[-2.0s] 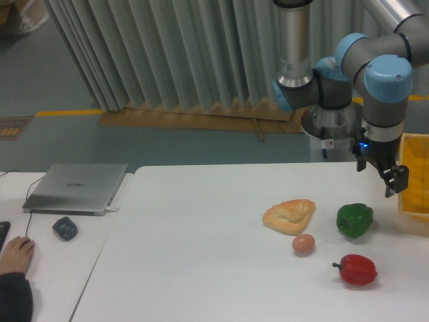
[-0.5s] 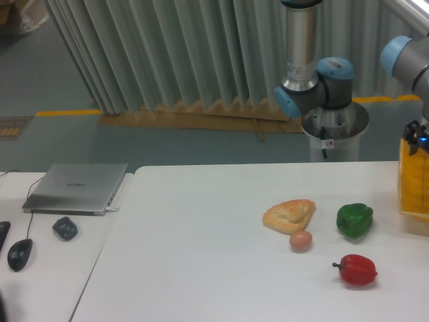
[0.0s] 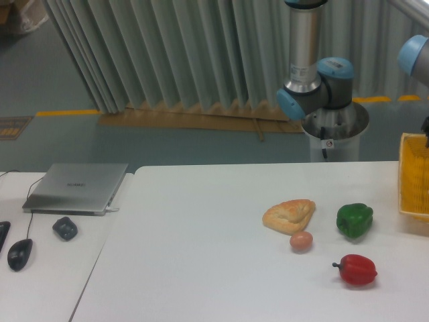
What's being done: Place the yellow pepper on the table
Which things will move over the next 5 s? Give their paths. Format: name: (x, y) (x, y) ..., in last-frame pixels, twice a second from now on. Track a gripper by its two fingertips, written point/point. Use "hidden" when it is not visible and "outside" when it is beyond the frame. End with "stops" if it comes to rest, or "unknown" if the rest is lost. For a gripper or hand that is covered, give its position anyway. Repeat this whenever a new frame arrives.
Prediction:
gripper: outside/(428, 145) outside outside outside outside outside outside outside outside outside outside

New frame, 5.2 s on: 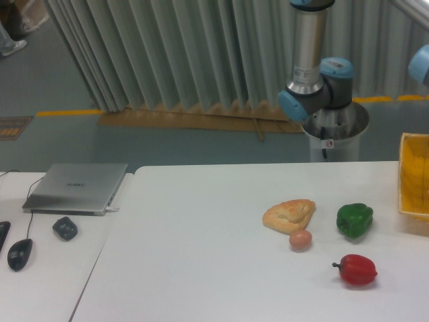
yellow bell pepper: hidden hidden (403, 168) (372, 183) (344, 204) (336, 220) (332, 226) (328, 229) (326, 240) (325, 243) (325, 243)
gripper: outside outside/(416, 156) (403, 173)/(389, 165) (378, 182)/(363, 174) (344, 210)/(329, 203) (345, 223)/(330, 216) (338, 227)/(325, 220) (338, 229)/(324, 222) (345, 230)/(316, 216) (333, 221)/(304, 206) (318, 193)/(292, 176)

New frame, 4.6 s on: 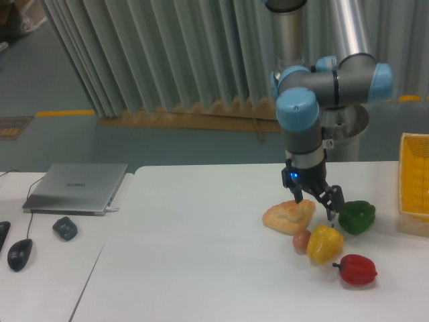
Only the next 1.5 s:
gripper: (332, 218)/(303, 204) (317, 187)/(293, 169) (318, 175)/(311, 149) (317, 175)/(309, 149)

